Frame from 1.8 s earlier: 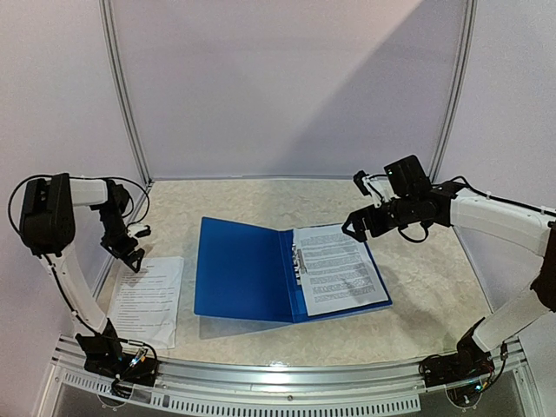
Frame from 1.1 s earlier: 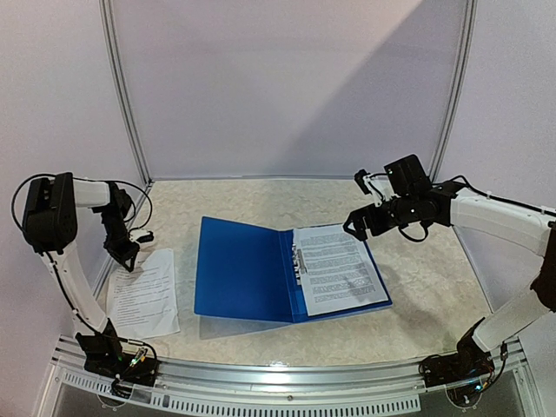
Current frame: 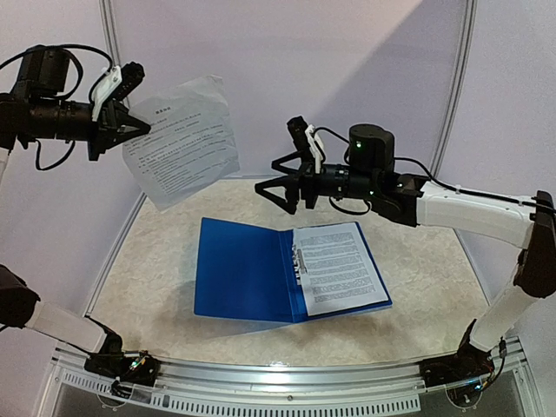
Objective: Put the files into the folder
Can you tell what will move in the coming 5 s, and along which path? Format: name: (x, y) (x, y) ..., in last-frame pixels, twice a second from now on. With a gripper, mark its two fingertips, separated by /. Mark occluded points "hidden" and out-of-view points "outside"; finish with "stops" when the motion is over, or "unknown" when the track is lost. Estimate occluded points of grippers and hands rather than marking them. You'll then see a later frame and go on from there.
white printed sheet: (182, 142) (198, 162) (214, 180) (230, 200) (242, 213) (246, 206) (282, 201) (329, 197) (354, 218) (348, 249) (344, 262)
robot's left gripper: (150, 130)/(150, 130) (164, 143)/(164, 143) (169, 159)/(169, 160) (150, 148)/(153, 182) (186, 165)/(171, 206) (191, 202)/(185, 218) (182, 197)/(182, 204) (165, 194)/(176, 212) (179, 235)/(199, 235) (188, 250)/(207, 245) (192, 258)/(208, 252)
robot's right gripper: (256, 189)/(272, 166) (239, 183)/(250, 158) (234, 182)/(234, 182) (265, 190)/(265, 190) (274, 211)/(274, 211) (277, 198)/(277, 198) (284, 192)/(284, 192) (341, 180)/(341, 180) (368, 198)/(368, 198) (366, 224)/(366, 224) (364, 237)/(364, 237)

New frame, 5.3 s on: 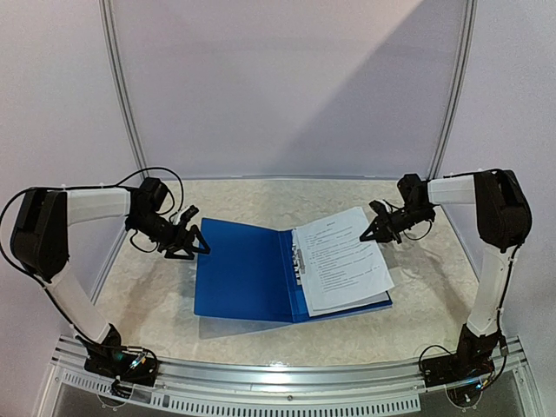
robot's right gripper: (362, 239)/(362, 239) (359, 239)/(359, 239) (357, 244)/(357, 244) (356, 245)/(357, 246) (352, 239)/(372, 253) (346, 229)/(372, 225) (294, 210)/(301, 207) (283, 235)/(294, 232) (284, 246)/(297, 243) (280, 245)/(292, 244) (281, 249)/(290, 248)

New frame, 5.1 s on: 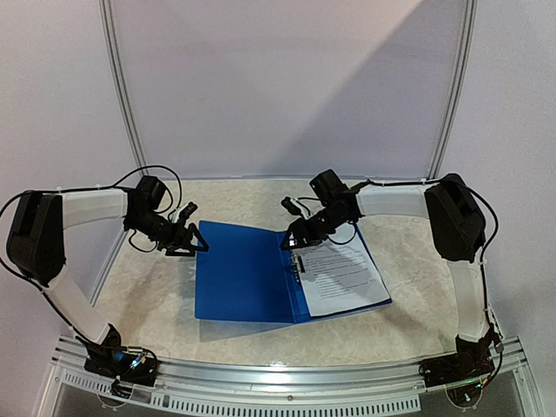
robot's right gripper: (282, 248)/(290, 247) (283, 255)/(291, 253) (292, 235)/(300, 235) (296, 254)/(306, 255) (302, 255)/(304, 242) (296, 268)/(294, 257) (298, 268)/(297, 262) (297, 269)/(296, 267) (298, 275)/(298, 275) (300, 278)/(300, 278) (302, 278)/(302, 278)

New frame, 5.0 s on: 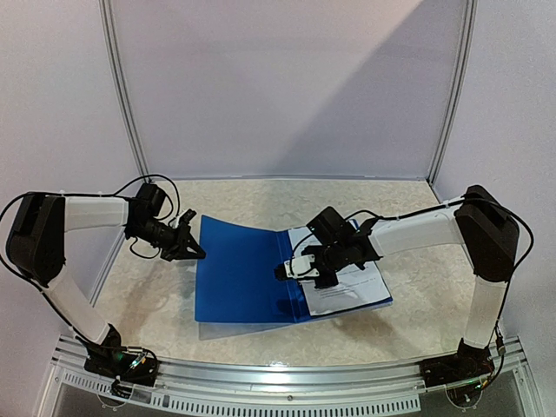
robot's right gripper: (302, 278)/(302, 278) (304, 274)/(304, 274) (303, 277)/(303, 277) (301, 278)/(301, 278) (300, 277)/(300, 277) (300, 277)/(300, 277) (301, 278)/(301, 278) (302, 282)/(301, 277) (301, 282)/(301, 269) (346, 217)/(356, 210) (386, 257)/(391, 256)

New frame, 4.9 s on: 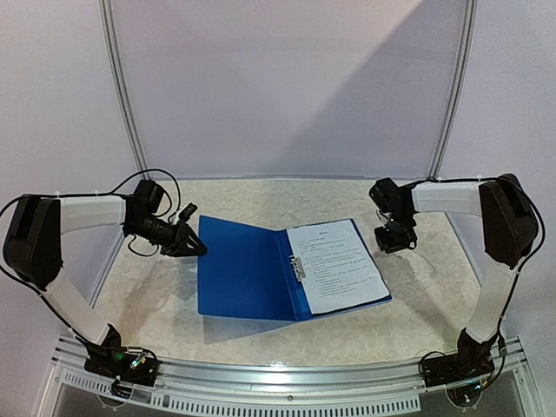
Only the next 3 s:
white printed sheet: (336, 265) (326, 267) (303, 272) (280, 273) hidden hidden hidden
blue clip folder: (288, 269) (289, 267) (288, 262) (277, 265) (277, 273) stops
robot's left gripper: (203, 253)/(206, 251) (214, 249)/(222, 243) (243, 222)/(249, 217) (275, 241)/(284, 237) (272, 259)/(283, 260) (161, 209)/(182, 214) (125, 233)/(152, 236)
robot's right gripper: (388, 250)/(394, 249) (375, 259)/(380, 258) (336, 266)/(341, 266) (317, 267)/(322, 268) (362, 250)/(373, 250) (425, 214)/(456, 222) (437, 221)/(467, 232)

